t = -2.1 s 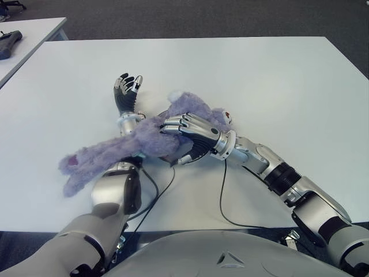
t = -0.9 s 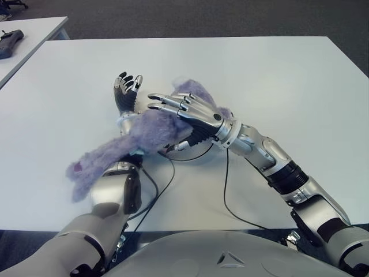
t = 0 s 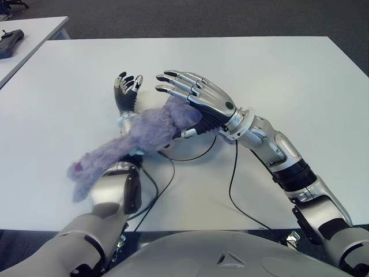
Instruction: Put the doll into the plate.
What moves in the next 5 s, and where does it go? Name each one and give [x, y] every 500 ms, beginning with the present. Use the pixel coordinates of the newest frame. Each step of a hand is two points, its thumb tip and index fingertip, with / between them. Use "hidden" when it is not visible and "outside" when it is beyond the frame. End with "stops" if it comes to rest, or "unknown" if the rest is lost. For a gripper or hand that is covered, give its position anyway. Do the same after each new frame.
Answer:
right robot hand: [173, 136]/[156, 88] [179, 118]/[165, 65] [192, 70]/[205, 29] [204, 33]/[239, 0] [214, 34]/[246, 1] [224, 35]/[253, 2] [225, 37]/[248, 3] [229, 38]/[247, 7] [235, 38]/[251, 17] [236, 46]/[248, 32] [231, 60]/[242, 50]

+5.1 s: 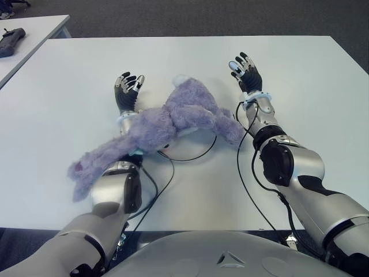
purple plush bunny doll: [163, 127] [160, 127] [159, 127] [159, 127] [158, 127] [156, 127] stops
right robot hand: [230, 63]/[241, 53] [227, 76]/[239, 68] [226, 77]/[238, 68] [225, 78]/[237, 68] [222, 79]/[234, 70] [217, 81]/[229, 70] [213, 84]/[227, 71] [210, 86]/[226, 71] [208, 87]/[224, 72] [206, 89]/[221, 73] [206, 89]/[220, 73]

